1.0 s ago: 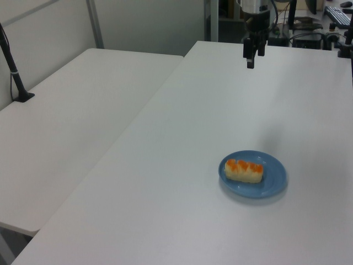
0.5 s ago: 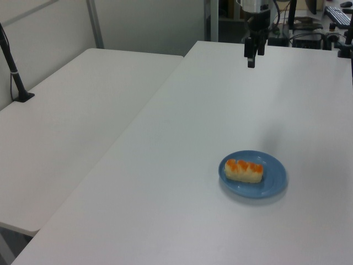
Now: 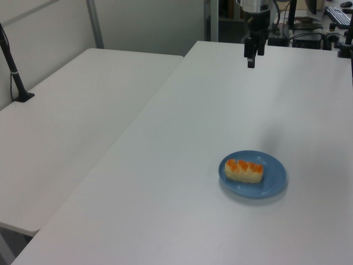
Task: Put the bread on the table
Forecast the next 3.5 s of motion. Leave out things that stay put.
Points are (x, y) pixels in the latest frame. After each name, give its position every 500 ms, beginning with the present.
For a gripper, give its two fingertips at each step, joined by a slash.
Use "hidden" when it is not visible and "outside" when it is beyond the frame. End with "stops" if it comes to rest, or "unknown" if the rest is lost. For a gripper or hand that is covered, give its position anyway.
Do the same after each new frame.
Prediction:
bread loaf: (244, 171) (244, 171) (244, 171) (243, 170) (237, 153) (224, 118) (214, 121) (211, 128)
gripper: (261, 56)/(252, 68) (254, 75)/(246, 89) (247, 130)/(236, 147) (244, 162)/(236, 178) (237, 147)/(234, 154) (222, 102)/(218, 108) (212, 125)/(208, 131) (209, 114)/(200, 127)

